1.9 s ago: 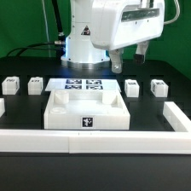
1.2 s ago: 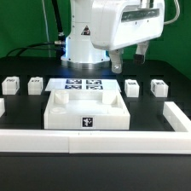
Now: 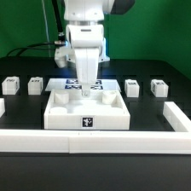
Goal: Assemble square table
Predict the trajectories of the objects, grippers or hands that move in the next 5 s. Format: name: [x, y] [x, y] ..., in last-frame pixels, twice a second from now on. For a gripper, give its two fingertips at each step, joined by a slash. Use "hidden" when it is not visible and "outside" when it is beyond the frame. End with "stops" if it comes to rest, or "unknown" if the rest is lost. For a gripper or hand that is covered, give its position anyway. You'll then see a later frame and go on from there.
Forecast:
white square tabletop: [87, 109] [87, 109] [88, 108] [88, 107] [112, 116] [133, 117] stops
gripper: [85, 94]/[83, 85] [85, 100]/[84, 91] [84, 96]/[84, 95] [84, 96]/[84, 95] [100, 102]/[100, 101] [123, 108]/[123, 107] [127, 108]/[127, 107] [127, 111]/[125, 105] [128, 114]/[124, 103] [128, 113]/[124, 102] [148, 80]/[155, 73]

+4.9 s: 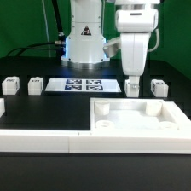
white table leg with tags: [159, 88] [159, 88] [159, 88] [159, 88] [159, 88] [159, 88] [159, 88] [160, 88] [164, 87] [163, 87] [157, 58]
gripper: [140, 85]/[143, 77] [158, 76]/[173, 71] [161, 76]/[186, 74] [159, 81]/[185, 78] [154, 80]/[178, 80] [151, 81]/[175, 81] [151, 82]/[175, 83] [153, 87]/[177, 89] [159, 87]/[171, 89] [160, 88]/[170, 89] [150, 62]/[162, 62]

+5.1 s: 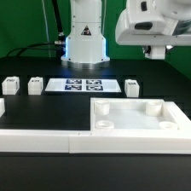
white table leg with tags: [155, 52] [161, 54] [160, 45] [164, 67] [170, 76] [171, 82] [169, 92] [173, 103] [172, 108] stops
gripper: [149, 55]/[161, 55] [154, 54]/[166, 54] [152, 45]/[167, 43] [155, 58]/[170, 57] [162, 70]/[178, 69] [162, 77]/[178, 75] [160, 86]/[176, 85] [163, 97]/[179, 95] [164, 103]/[180, 101] [162, 103]/[180, 102] [153, 104]/[189, 101]

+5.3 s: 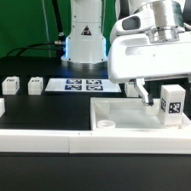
gripper: [153, 104]/[189, 101] [151, 93]/[188, 89] [152, 95]/[189, 90] [158, 98]/outside [155, 100]/outside [164, 101]/[184, 98] [165, 99]/[183, 99] [166, 98]/[180, 102] [167, 97]/[174, 103] [164, 96]/[186, 107] [159, 98]/outside

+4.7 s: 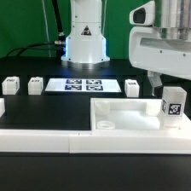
white square tabletop: [135, 118] [135, 118] [135, 118] [135, 118] [135, 118] [135, 118] [135, 118] [135, 118] [133, 117] [130, 117] [131, 117]
white table leg with tags: [173, 109] [173, 109] [173, 109] [173, 109] [173, 109] [173, 109] [173, 109] [173, 110] [169, 109] [165, 109] [168, 110]
gripper: [162, 97]/outside [156, 100]/outside [155, 102]/outside [165, 102]/[183, 103] [165, 99]/[176, 104] [164, 98]/[173, 105] [157, 97]/outside [156, 100]/outside [146, 104]/[183, 103] [157, 103]/[174, 104] [164, 102]/[181, 105]

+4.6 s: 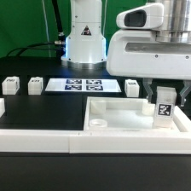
white square tabletop: [129, 116] [132, 117] [135, 118] [135, 118] [135, 118] [135, 118] [135, 118] [131, 117] [134, 117] stops
white table leg with tags: [165, 109] [169, 110] [174, 110] [172, 110] [172, 110] [172, 110] [172, 110] [167, 110] [170, 110] [171, 111] [173, 111]
gripper: [157, 103]/[175, 104] [165, 101]/[180, 105] [168, 102]/[176, 108] [167, 99]/[183, 111] [166, 101]/outside [157, 106]/outside [154, 108]/[189, 104] [160, 106]/[179, 105] [162, 106]/[180, 106] [161, 104]/[176, 108] [164, 102]/[172, 108]

